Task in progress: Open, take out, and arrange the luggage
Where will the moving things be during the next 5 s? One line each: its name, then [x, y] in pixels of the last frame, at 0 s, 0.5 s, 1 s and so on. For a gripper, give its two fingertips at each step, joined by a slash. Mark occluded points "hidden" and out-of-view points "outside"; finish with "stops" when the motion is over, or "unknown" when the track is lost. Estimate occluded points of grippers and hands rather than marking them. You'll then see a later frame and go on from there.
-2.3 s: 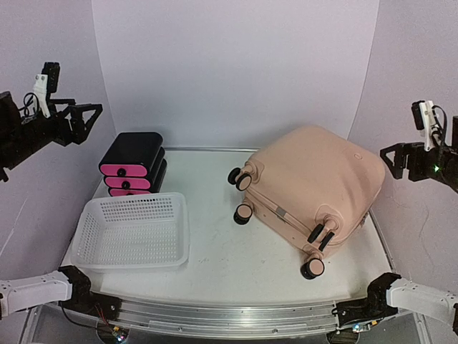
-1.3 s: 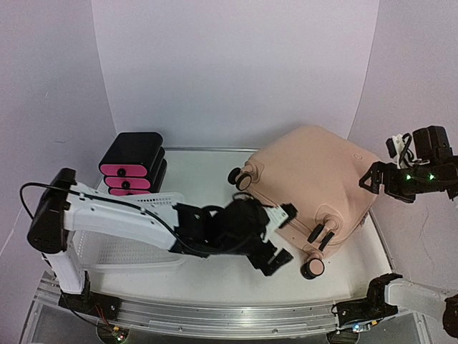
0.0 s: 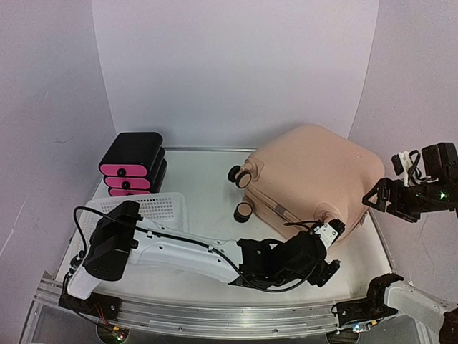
pink hard-shell suitcase: [312, 190] [311, 185] [311, 185] [311, 185] [301, 184] [286, 180] [255, 171] [248, 169] [250, 170] [261, 174] [265, 177]
robot's left gripper: [315, 241]/[336, 261] [284, 222]/[311, 242] [283, 212]/[308, 233] [299, 217]/[314, 229] [280, 213]/[293, 224] [244, 205]/[255, 214] [217, 197]/[229, 206] [195, 177]/[223, 184] [191, 165]/[217, 155] [204, 155]/[229, 150] [199, 148]/[225, 151]
robot's right gripper: [363, 200]/[387, 209] [363, 200]/[386, 209] [361, 201]/[384, 210] [360, 201]/[383, 210] [355, 209]/[379, 217] [323, 225]/[336, 231] [310, 201]/[333, 204] [308, 122]/[326, 136] [292, 127]/[303, 142] [311, 151]/[323, 166] [335, 174]/[358, 184]

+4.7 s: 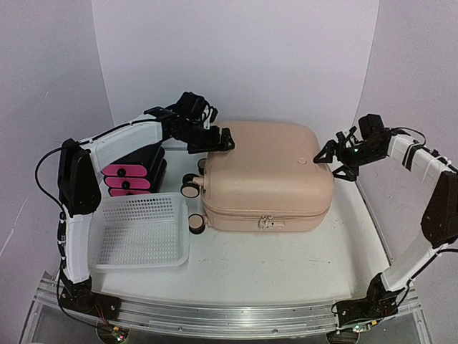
robot's left gripper: [210, 150]/[234, 148] [186, 141]/[209, 144] [195, 196]/[219, 206] [164, 176]/[192, 181] [169, 177]/[195, 182] [176, 180]/[198, 184] [178, 183]/[198, 186] [179, 182]/[198, 186] [177, 184]/[196, 187] [176, 184]/[198, 188] [182, 194]/[203, 198]
robot's right gripper: [315, 161]/[332, 175] [322, 193]/[345, 198] [269, 232]/[289, 225] [267, 222]/[286, 219] [271, 220]/[283, 219] [289, 225]/[304, 222] [264, 230]/[275, 228] [273, 223]/[280, 222] [271, 220]/[278, 219] [279, 219]/[280, 218] [301, 220]/[301, 220]

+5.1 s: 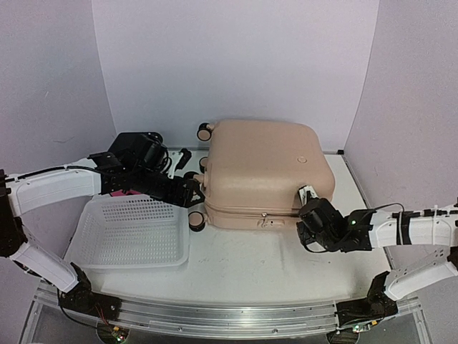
robot's left gripper: [182, 195]/[203, 199] [184, 196]/[204, 198] [173, 191]/[193, 169] [180, 206]/[192, 175] [200, 206]/[208, 181] [200, 198]/[205, 180] [199, 196]/[204, 178] [196, 191]/[202, 173] [192, 187]/[201, 170] [189, 181]/[200, 165] [187, 178]/[200, 163]
robot's right gripper: [307, 220]/[307, 220] [317, 220]/[317, 220] [314, 221]/[314, 221] [311, 222]/[311, 222] [311, 222]/[311, 222] [317, 225]/[317, 225] [327, 224]/[328, 224] [328, 218]/[328, 218] [331, 223]/[331, 223] [328, 216]/[328, 216] [326, 213]/[326, 213]

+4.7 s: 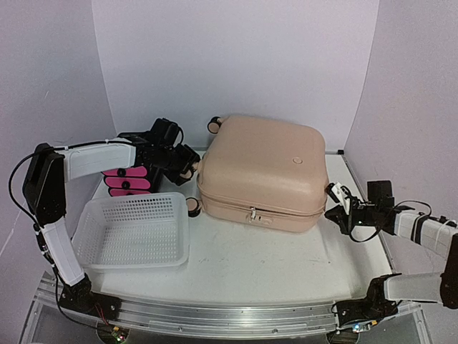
robot's left gripper: [189, 179]/[200, 163] [185, 174]/[201, 163] [191, 174]/[207, 164] [189, 184]/[204, 171] [169, 206]/[184, 176] [183, 208]/[195, 178] [184, 196]/[194, 164] [198, 197]/[207, 171] [201, 187]/[206, 173] [195, 181]/[202, 168] [192, 176]/[200, 163]
robot's right gripper: [327, 214]/[327, 214] [330, 210]/[330, 210] [338, 206]/[338, 206] [340, 203]/[340, 203] [339, 203]/[339, 203] [339, 203]/[339, 203] [339, 204]/[339, 203] [339, 204]/[339, 204] [336, 206]/[336, 206] [330, 206]/[330, 206] [323, 203]/[323, 203]

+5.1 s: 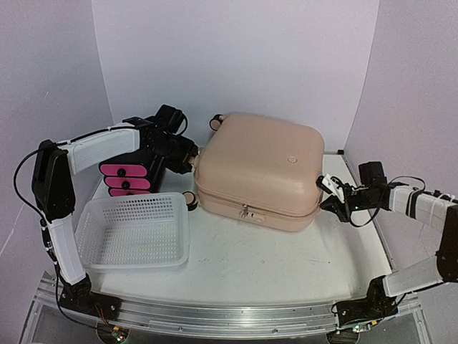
pink hard-shell suitcase: [258, 172] [261, 178] [264, 185] [262, 193] [263, 195] [264, 193] [265, 191] [264, 189] [264, 185] [263, 181] [252, 188]
robot's left gripper: [190, 173]/[198, 160] [189, 172]/[197, 160] [191, 173]/[199, 161] [190, 175]/[199, 163] [183, 174]/[196, 158] [200, 186]/[219, 190] [215, 203]/[240, 211] [187, 138]/[214, 137] [200, 147]/[222, 153] [196, 142]/[218, 146] [198, 135]/[220, 130]
robot's right gripper: [321, 206]/[321, 206] [320, 220]/[320, 220] [325, 232]/[325, 232] [316, 249]/[316, 249] [306, 254]/[306, 254] [310, 250]/[310, 250] [333, 216]/[333, 216] [339, 192]/[339, 192] [336, 173]/[336, 173] [326, 159]/[326, 159] [328, 173]/[328, 173]

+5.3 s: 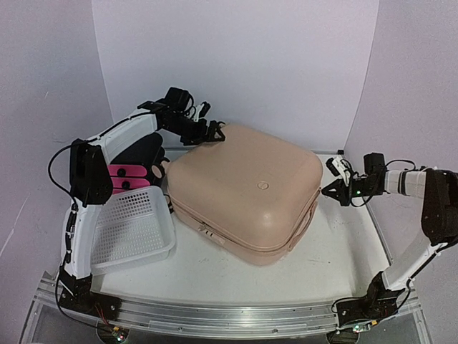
pink hard-shell suitcase: [244, 193] [247, 192] [251, 190] [251, 191] [251, 191] [251, 191] [252, 191] [267, 186] [281, 181] stops
robot's left gripper: [206, 144]/[225, 141] [209, 142]/[227, 144] [215, 138]/[232, 142] [216, 137]/[233, 141] [202, 135]/[223, 134] [164, 192]/[184, 198] [155, 149]/[178, 147] [190, 165]/[206, 164] [222, 167]/[238, 166] [225, 191]/[243, 205] [265, 245]/[280, 252]
robot's right gripper: [324, 191]/[324, 191] [327, 183]/[327, 183] [314, 167]/[314, 167] [302, 163]/[303, 159] [342, 141]/[362, 144] [282, 161]/[307, 158] [238, 210]/[262, 186] [268, 214]/[289, 186] [302, 209]/[326, 185] [314, 195]/[341, 181] [307, 199]/[334, 187]

